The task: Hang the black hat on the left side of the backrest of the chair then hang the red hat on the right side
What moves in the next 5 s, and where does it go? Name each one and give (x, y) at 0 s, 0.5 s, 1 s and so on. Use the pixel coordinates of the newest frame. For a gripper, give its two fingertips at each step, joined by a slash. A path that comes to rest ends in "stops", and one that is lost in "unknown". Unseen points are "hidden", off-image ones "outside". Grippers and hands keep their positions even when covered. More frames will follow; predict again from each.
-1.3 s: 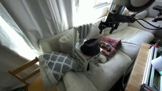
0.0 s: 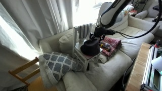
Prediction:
black hat: (90, 47) (90, 47) (90, 47) (91, 47) (91, 46) (90, 43) (86, 40) (83, 37) (78, 32) (74, 27) (76, 29)
gripper: (99, 43)/(92, 42) (98, 43)/(94, 43) (97, 43)/(95, 43) (96, 42)/(94, 41) (95, 40)/(94, 40) (93, 38)/(92, 38) (89, 36)/(88, 36) (87, 30)/(86, 29) (80, 21)/(79, 21) (78, 22)/(77, 22) (77, 24)/(77, 24)

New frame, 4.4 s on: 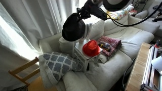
black hat: (73, 27) (76, 28) (75, 32) (76, 33) (77, 34) stops
gripper: (77, 21)/(77, 21) (78, 23)/(78, 23) (75, 28)/(74, 28) (77, 29)/(72, 29) (85, 26)/(77, 25) (95, 27)/(87, 27) (102, 35)/(94, 35) (102, 37)/(94, 37) (103, 41)/(96, 41) (101, 44)/(94, 43) (99, 46)/(96, 45)

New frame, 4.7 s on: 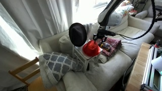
red hat: (91, 48) (91, 48) (92, 49) (94, 48) (97, 44) (99, 36) (98, 28) (97, 20) (94, 17) (92, 20) (91, 25)
gripper: (100, 44)/(95, 43) (98, 46)/(95, 45) (98, 48)/(94, 47) (96, 47)/(96, 47) (100, 40)/(99, 40) (101, 37)/(101, 37) (101, 32)/(101, 32) (102, 18)/(102, 17) (98, 13)/(98, 13) (95, 18)/(95, 17) (94, 22)/(93, 22)

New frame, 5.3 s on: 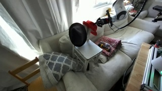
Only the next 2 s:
gripper: (93, 25)/(93, 25) (94, 28)/(93, 24) (99, 29)/(96, 23) (104, 23)/(99, 18) (110, 15)/(103, 10)

